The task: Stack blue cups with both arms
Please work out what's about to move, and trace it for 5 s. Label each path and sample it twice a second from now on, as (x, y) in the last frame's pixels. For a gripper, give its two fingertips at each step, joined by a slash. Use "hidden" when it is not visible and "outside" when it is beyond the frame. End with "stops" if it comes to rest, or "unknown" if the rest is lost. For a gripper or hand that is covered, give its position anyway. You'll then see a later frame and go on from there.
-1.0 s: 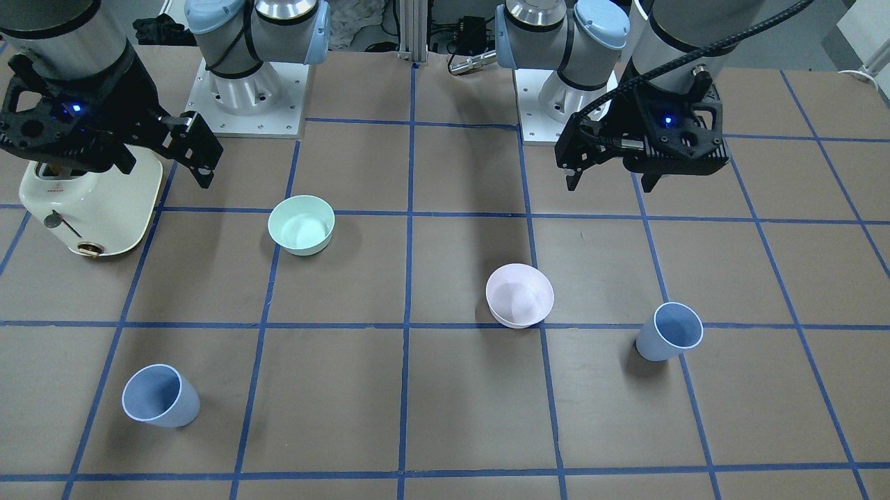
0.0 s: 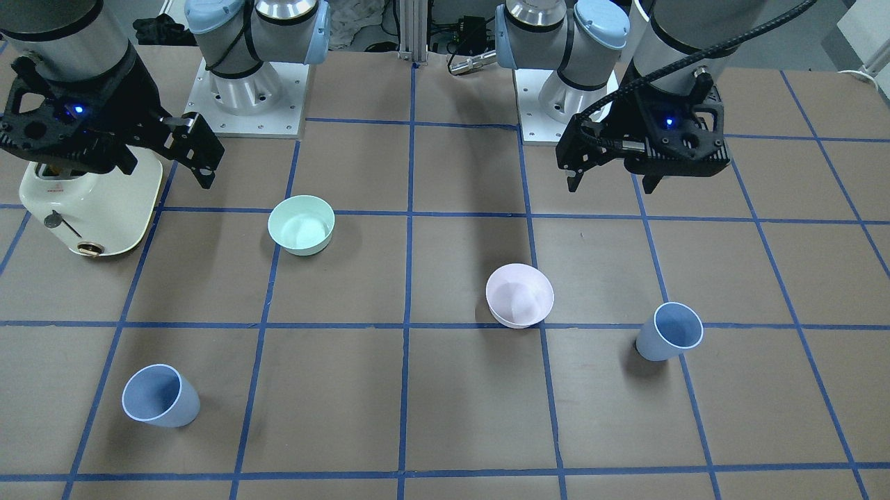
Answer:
blue cup: (669, 332) (669, 332) (669, 332) (669, 332) (667, 334) (650, 352) (632, 370) (535, 366) (444, 363) (421, 373) (403, 381)
blue cup: (160, 396) (160, 396) (160, 396) (160, 396) (160, 396) (160, 396) (160, 396) (160, 396) (160, 394) (162, 387) (180, 376)
robot's left gripper: (641, 190)/(572, 188) (647, 187)/(578, 186) (707, 254)/(639, 262) (701, 323)/(644, 334) (672, 324)/(626, 334) (647, 331)/(640, 333) (619, 363)/(617, 364) (501, 365)/(498, 366) (419, 347)/(416, 348) (393, 369)/(390, 370) (400, 369)/(373, 375)
robot's right gripper: (208, 184)/(137, 171) (208, 188)/(138, 175) (207, 188)/(137, 174) (190, 223)/(117, 214) (144, 318)/(74, 308) (144, 372)/(79, 362) (156, 394)/(95, 384) (165, 393)/(106, 384) (167, 392)/(112, 383) (154, 385)/(141, 383) (144, 371)/(141, 370)

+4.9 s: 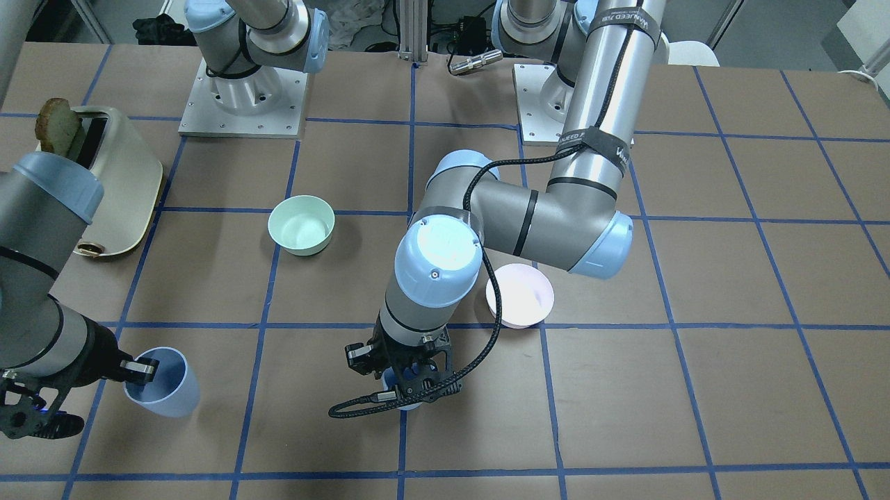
blue cup: (163, 382) (231, 360) (300, 337) (349, 341) (389, 352) (395, 355) (400, 359) (401, 363) stops
robot's left gripper: (395, 370)/(379, 374) (461, 346)/(403, 356) (578, 234)/(514, 234) (623, 198)/(558, 194) (629, 205)/(563, 200) stops
robot's right gripper: (144, 377)/(141, 377) (165, 350)/(162, 349) (274, 328)/(270, 327) (345, 320)/(342, 319) (368, 341)/(365, 340) (375, 342)/(372, 341) (378, 347)/(375, 345) (387, 354)/(355, 340) (333, 353)/(271, 331) (260, 292)/(191, 285) (235, 213)/(165, 207)

